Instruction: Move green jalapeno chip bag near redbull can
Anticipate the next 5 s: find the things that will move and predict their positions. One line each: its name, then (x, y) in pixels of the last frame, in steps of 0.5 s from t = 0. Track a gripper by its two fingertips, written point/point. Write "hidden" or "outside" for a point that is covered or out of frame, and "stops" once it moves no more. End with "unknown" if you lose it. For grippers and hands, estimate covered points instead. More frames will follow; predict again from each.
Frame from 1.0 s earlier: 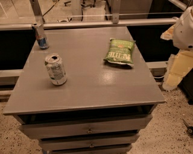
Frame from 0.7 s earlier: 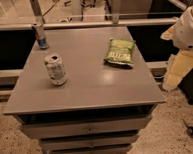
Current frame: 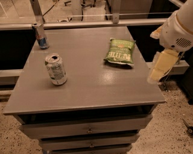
green jalapeno chip bag: (120, 52) (120, 52) (120, 52) (120, 52) (120, 52) (120, 50) (121, 47) (122, 43) (124, 34) (115, 34) (93, 32)
robot gripper with yellow fingers: (151, 81)/(151, 35) (135, 76)/(142, 37) (124, 70)/(136, 38) (119, 66)/(133, 39) (117, 63)/(129, 41) (118, 57)/(127, 41) (119, 51)/(125, 41) (121, 44)/(125, 38) (124, 36)/(128, 30) (115, 36)/(119, 29) (92, 34)/(96, 28)

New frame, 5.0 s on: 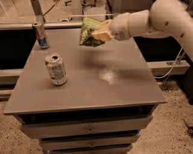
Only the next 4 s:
green jalapeno chip bag: (93, 32) (70, 36) (56, 40) (56, 40) (55, 40) (55, 41) (54, 42) (54, 46) (54, 47)
redbull can: (40, 36) (40, 36) (40, 36) (40, 36) (40, 36) (40, 36) (40, 36) (37, 37) (36, 37)
robot gripper with yellow fingers: (92, 34)/(96, 28) (70, 37)/(73, 31) (56, 42)/(59, 35) (55, 42)/(58, 35) (54, 42)/(58, 36) (54, 42)/(57, 36) (53, 44)/(56, 38) (54, 51)/(61, 31) (66, 49)/(76, 20)

